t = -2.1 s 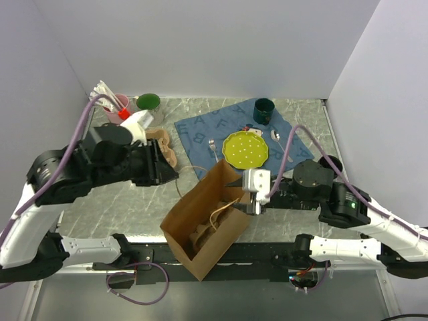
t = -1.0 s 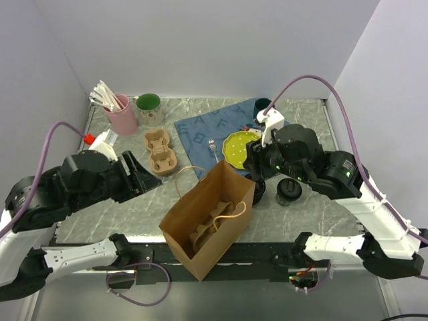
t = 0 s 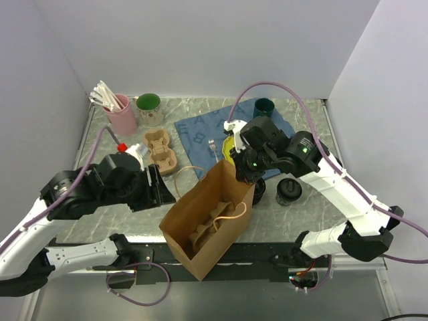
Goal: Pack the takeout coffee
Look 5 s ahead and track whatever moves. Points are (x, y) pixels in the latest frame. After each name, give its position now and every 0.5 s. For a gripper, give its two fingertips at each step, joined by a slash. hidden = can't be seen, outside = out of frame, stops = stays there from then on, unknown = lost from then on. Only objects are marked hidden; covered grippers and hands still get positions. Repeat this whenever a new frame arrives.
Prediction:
brown paper bag: (207, 219) (193, 208) (184, 197) (180, 189) (182, 189) (182, 189) (176, 186) (180, 185) (183, 188) stops
cardboard cup carrier: (212, 226) (198, 215) (189, 208) hidden hidden hidden hidden (190, 196) (189, 202) (190, 202) (192, 199)
robot's left gripper: (159, 203)/(174, 199) (132, 163)/(154, 155) (134, 170)/(154, 161) (129, 186)/(143, 179) (132, 192)/(146, 184) (126, 194)/(141, 186) (136, 175)/(136, 175) (143, 186)/(143, 186) (139, 188)/(139, 188) (138, 184)/(138, 184) (130, 184)/(141, 181)
robot's right gripper: (238, 178)/(238, 178) (220, 175)/(220, 175) (208, 156)/(208, 156) (217, 159)/(217, 159) (220, 162)/(220, 162) (221, 162)/(221, 162) (214, 163)/(214, 163) (214, 168)/(225, 165) (217, 160)/(229, 155) (219, 148)/(220, 147) (228, 157)/(228, 157)

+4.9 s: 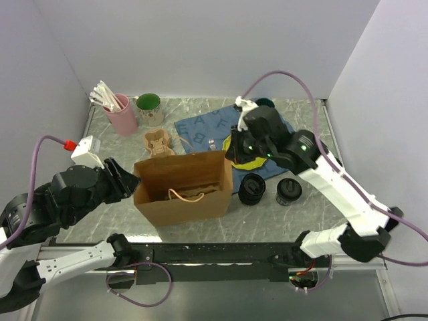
brown paper bag: (184, 188) (187, 188) (187, 187) (187, 188) (187, 188) (186, 186) (178, 175) (185, 175) stops
cardboard cup carrier: (192, 199) (196, 198) (197, 198) (197, 198) (197, 198) (196, 196) (189, 187) stops
robot's left gripper: (130, 181)/(140, 178) (129, 186)/(148, 182) (128, 183)/(146, 178) (131, 172)/(154, 163) (131, 166)/(138, 162) (133, 166)/(139, 164) (132, 147)/(132, 147) (149, 168)/(149, 168) (154, 181)/(154, 181) (145, 177)/(145, 177) (144, 174)/(144, 174)
robot's right gripper: (226, 155)/(226, 155) (226, 159)/(226, 159) (224, 163)/(224, 163) (224, 163)/(224, 163) (225, 163)/(225, 163) (225, 163)/(225, 163) (220, 149)/(220, 149) (224, 163)/(226, 162) (236, 181)/(247, 173) (224, 168)/(238, 165) (216, 171)/(225, 170)

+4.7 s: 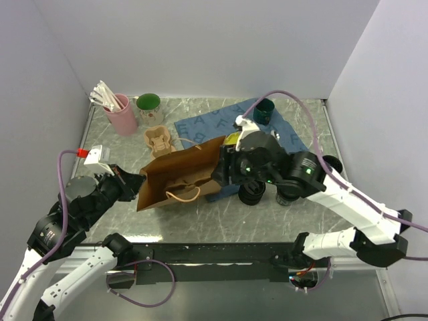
brown paper bag: (182, 175) (182, 174) (183, 173) (184, 170) (188, 169) (193, 183) (192, 191) (189, 193) (187, 194) (188, 194) (190, 199)
cardboard cup carrier: (191, 187) (191, 188) (190, 190) (192, 185) (197, 176) (199, 185) (197, 186) hidden hidden hidden hidden
robot's left gripper: (144, 175)/(144, 175) (144, 173)/(144, 173) (145, 174)/(145, 174) (143, 174)/(143, 174) (149, 170)/(149, 170) (155, 182)/(155, 182) (158, 197)/(158, 197) (153, 203)/(153, 203) (155, 207)/(155, 207) (155, 205)/(155, 205) (151, 202)/(156, 204)
robot's right gripper: (213, 175)/(228, 172) (216, 162)/(227, 161) (216, 149)/(233, 147) (217, 139)/(217, 139) (230, 147)/(230, 147) (228, 170)/(242, 164) (249, 185)/(263, 180) (249, 188)/(263, 185) (224, 197)/(240, 190) (217, 200)/(234, 194) (234, 209)/(234, 209)

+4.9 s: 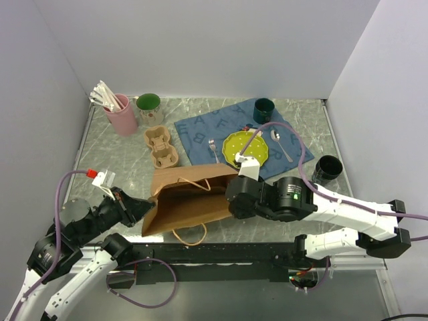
brown paper bag: (190, 197) (188, 204) (187, 212) (184, 216) (192, 226) (190, 220) (183, 206) (182, 204) (183, 204) (188, 201) (190, 198)
robot's left gripper: (154, 202)/(154, 202) (135, 205)/(148, 210) (127, 187)/(144, 191) (140, 188)/(159, 190) (145, 178)/(161, 188) (154, 182)/(168, 194) (143, 168)/(162, 178) (142, 167)/(160, 178) (156, 168)/(160, 170) (161, 169)/(162, 169) (153, 181)/(154, 181)
robot's right gripper: (231, 208)/(232, 207) (241, 211)/(241, 211) (235, 197)/(235, 197) (217, 197)/(217, 197) (234, 207)/(234, 207) (226, 200)/(236, 199) (228, 187)/(241, 185) (233, 203)/(239, 188) (206, 198)/(206, 180) (211, 186)/(215, 167) (228, 179)/(238, 170)

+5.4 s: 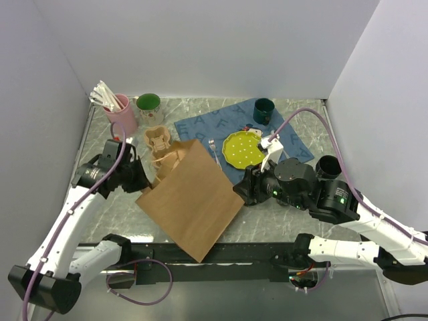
brown paper bag: (190, 199) (182, 196) (182, 192) (183, 188) (188, 195) (195, 207) (203, 211) (199, 210) (194, 209) (185, 206) (189, 213)
cardboard cup carrier: hidden hidden hidden hidden hidden (203, 216) (208, 217) hidden hidden (197, 209) hidden
robot's left gripper: (149, 187)/(150, 186) (135, 180)/(136, 180) (128, 180)/(128, 180) (132, 188)/(132, 188) (150, 187)/(150, 187) (157, 196)/(160, 195) (150, 177)/(159, 177) (137, 156)/(151, 153) (141, 166)/(156, 161) (146, 171)/(154, 168) (151, 177)/(151, 177)
robot's right gripper: (234, 187)/(245, 181) (233, 186)/(245, 180) (233, 199)/(245, 195) (228, 209)/(241, 208) (220, 181)/(232, 179) (223, 182)/(236, 182) (227, 173)/(230, 172) (214, 169)/(214, 169) (204, 177)/(204, 177) (189, 170)/(189, 170) (186, 167)/(186, 167)

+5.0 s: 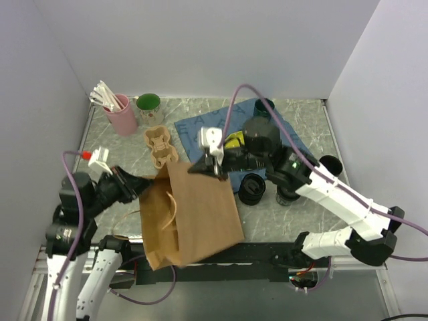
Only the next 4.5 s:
brown paper bag: (190, 214) (181, 202) (181, 202) (177, 200) (175, 195) (173, 194) (172, 195) (173, 197) (174, 200) (175, 201)
cardboard cup carrier: hidden (191, 207) (190, 207) (188, 203) (181, 205) (179, 206) (179, 206) (182, 208) (185, 211) (187, 213)
robot's left gripper: (151, 181)/(152, 180) (153, 193)/(154, 192) (153, 188)/(153, 188) (150, 190)/(153, 190) (140, 184)/(152, 181) (117, 163)/(135, 157) (121, 159)/(137, 155) (137, 157)/(137, 157) (134, 168)/(134, 168) (130, 182)/(141, 174)
robot's right gripper: (188, 171)/(188, 171) (196, 186)/(196, 186) (196, 181)/(197, 173) (209, 171)/(219, 156) (222, 165)/(237, 157) (237, 172)/(253, 171) (253, 181)/(269, 181) (247, 178)/(262, 177) (262, 171)/(280, 172) (281, 184)/(305, 188)

